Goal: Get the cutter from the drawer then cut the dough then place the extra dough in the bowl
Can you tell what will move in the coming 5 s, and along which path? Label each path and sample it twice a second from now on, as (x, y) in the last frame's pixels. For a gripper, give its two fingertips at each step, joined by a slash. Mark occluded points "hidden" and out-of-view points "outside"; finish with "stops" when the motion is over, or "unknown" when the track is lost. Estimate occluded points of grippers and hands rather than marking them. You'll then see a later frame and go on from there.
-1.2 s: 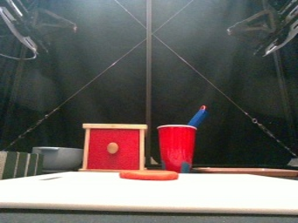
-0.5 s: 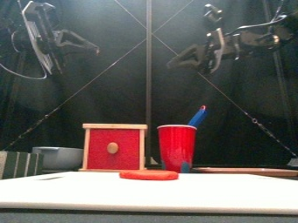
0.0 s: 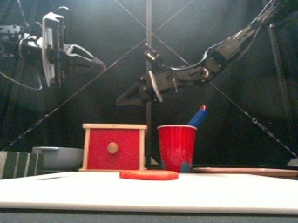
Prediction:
robot's left gripper: (99, 67)/(99, 66) (100, 96)/(100, 96) (103, 121)/(111, 107) (95, 142)/(112, 119) (97, 151)/(114, 130) (100, 153)/(117, 132) (101, 154)/(117, 134) (102, 153)/(117, 135) (99, 152)/(112, 137) (95, 151)/(109, 136) (100, 155)/(114, 139)
robot's right gripper: (121, 100)/(121, 100) (110, 120)/(110, 120) (110, 124)/(110, 124) (109, 123)/(109, 123) (109, 123)/(109, 123) (108, 122)/(108, 122) (107, 122)/(107, 122) stops

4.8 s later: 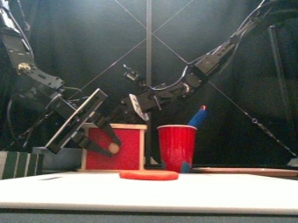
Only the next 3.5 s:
red drawer with wooden knob: (115, 149) (113, 149) (110, 149) (109, 149) (107, 149) (105, 148) stops
robot's left gripper: (102, 153)/(116, 137) (97, 155)/(112, 138) (92, 154)/(109, 136) (89, 154)/(107, 135) (88, 155)/(107, 136) (80, 154)/(99, 135) stops
robot's right gripper: (107, 124)/(107, 124) (107, 125)/(107, 125) (107, 125)/(107, 125) (106, 124)/(106, 124) (105, 124)/(106, 124) (99, 126)/(99, 126) stops

